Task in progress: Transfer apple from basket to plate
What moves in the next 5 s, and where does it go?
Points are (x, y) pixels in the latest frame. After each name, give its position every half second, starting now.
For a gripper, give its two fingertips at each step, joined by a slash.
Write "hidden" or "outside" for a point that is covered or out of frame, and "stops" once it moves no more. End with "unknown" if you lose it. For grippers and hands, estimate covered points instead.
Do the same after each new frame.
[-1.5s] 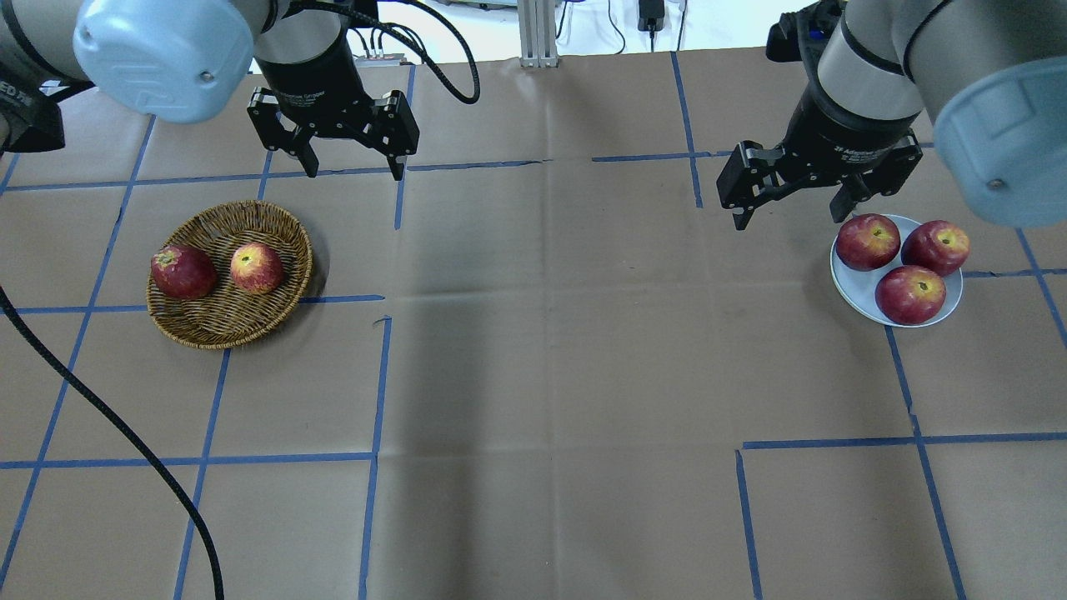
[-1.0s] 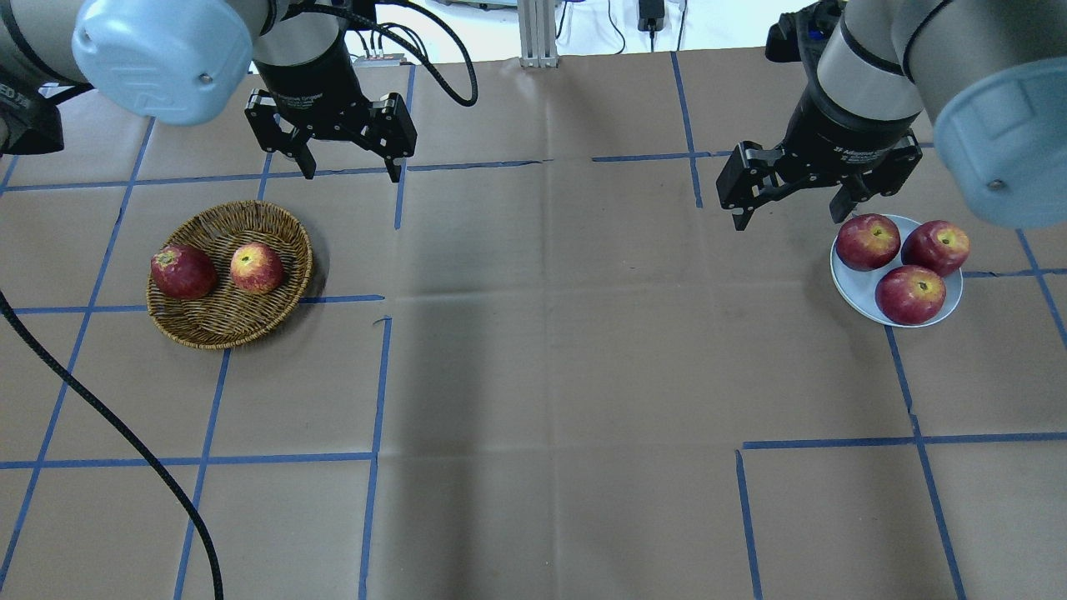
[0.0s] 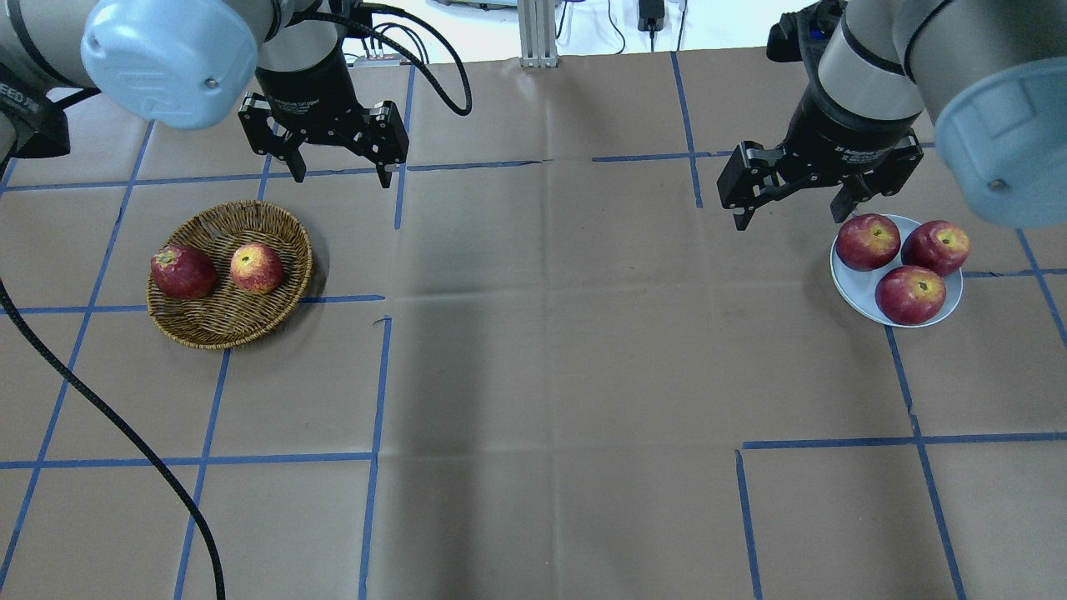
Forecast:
red-yellow apple: (255, 267) (255, 267) (255, 267) (255, 267) (255, 267) (253, 264) (245, 255) (262, 212) (423, 235) (520, 273) (541, 280)
robot's left gripper: (305, 176)/(383, 181) (272, 185)/(348, 187) (194, 224)/(260, 218) (197, 239)/(255, 231) (217, 258)/(271, 251) (229, 277)/(282, 270) (241, 276)/(274, 271) (239, 217)/(274, 214) (414, 242)/(448, 246) (511, 279)/(544, 282) (531, 282)/(563, 284)

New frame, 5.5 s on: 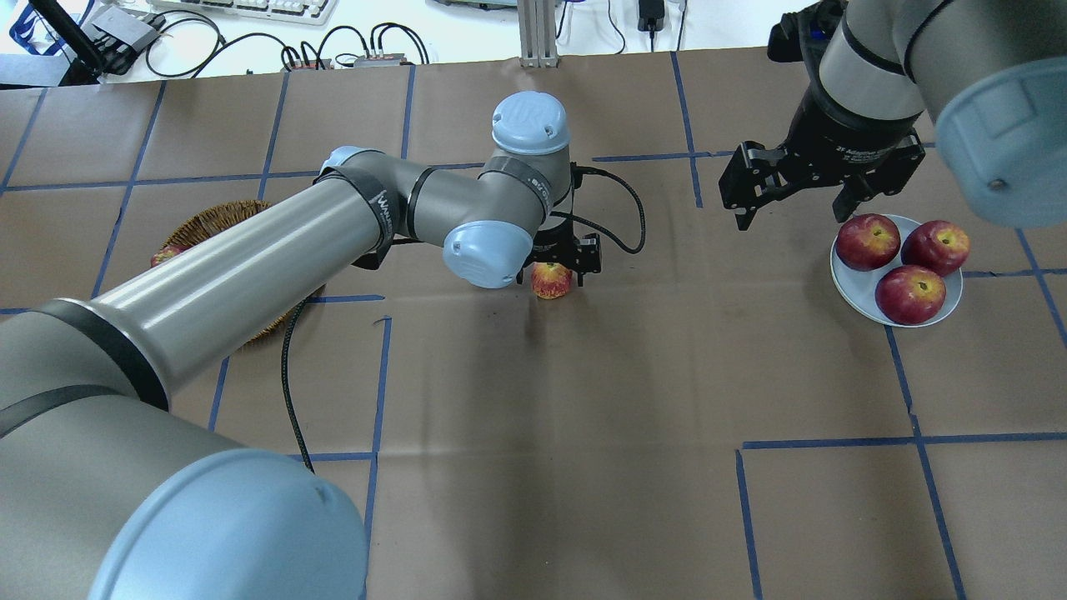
red-yellow apple: (552, 273) (552, 273) (552, 273) (552, 273) (552, 273) (552, 273) (552, 273) (552, 273) (552, 273) (550, 275) (569, 250)
robot's left gripper: (525, 278)/(574, 280) (501, 225)/(562, 224) (372, 137)/(445, 130) (309, 145)/(391, 146) (298, 186)/(381, 187) (299, 189)/(382, 190) (301, 187)/(383, 188) stops
robot's right gripper: (745, 220)/(835, 213) (745, 221)/(835, 214) (744, 221)/(834, 214) (738, 214)/(827, 207) (677, 196)/(761, 192) (574, 207)/(647, 207) (534, 230)/(599, 230) (523, 254)/(581, 253) (524, 276)/(580, 273) (532, 279)/(581, 277) (542, 259)/(577, 258)

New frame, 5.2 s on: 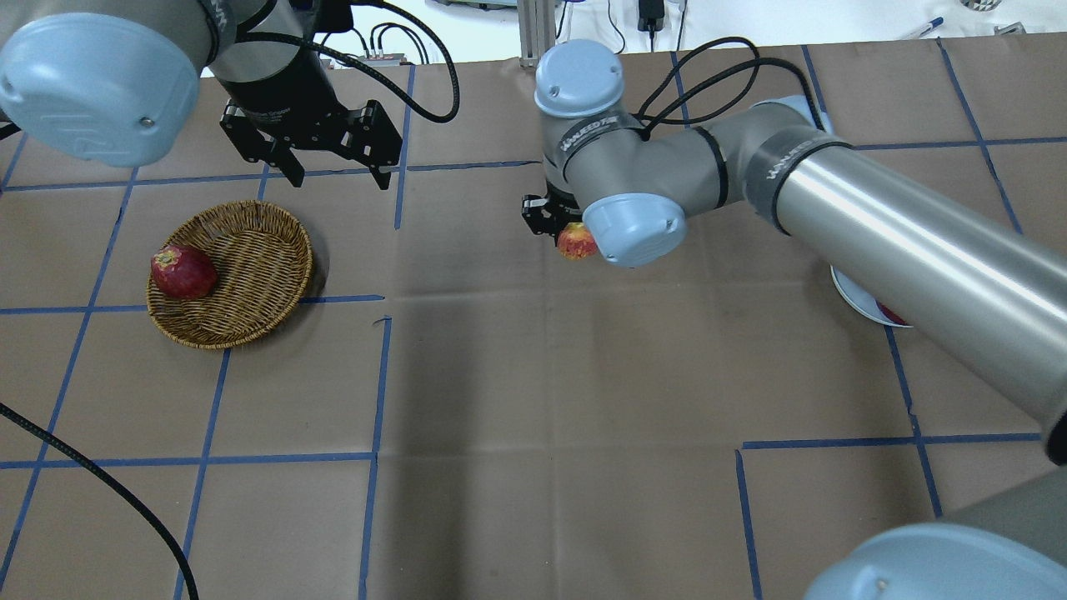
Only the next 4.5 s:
red-yellow apple: (579, 237) (743, 186) (878, 180) (930, 216) (944, 246) (936, 247) (931, 244) stops
robot's right gripper: (563, 240)/(599, 240) (713, 188)/(754, 185) (878, 184)/(921, 180) (933, 233)/(974, 228) (923, 249)/(961, 244) (916, 249)/(956, 244) (908, 242)/(957, 236) (909, 204)/(978, 193) (848, 176)/(929, 169) (762, 202)/(848, 196)

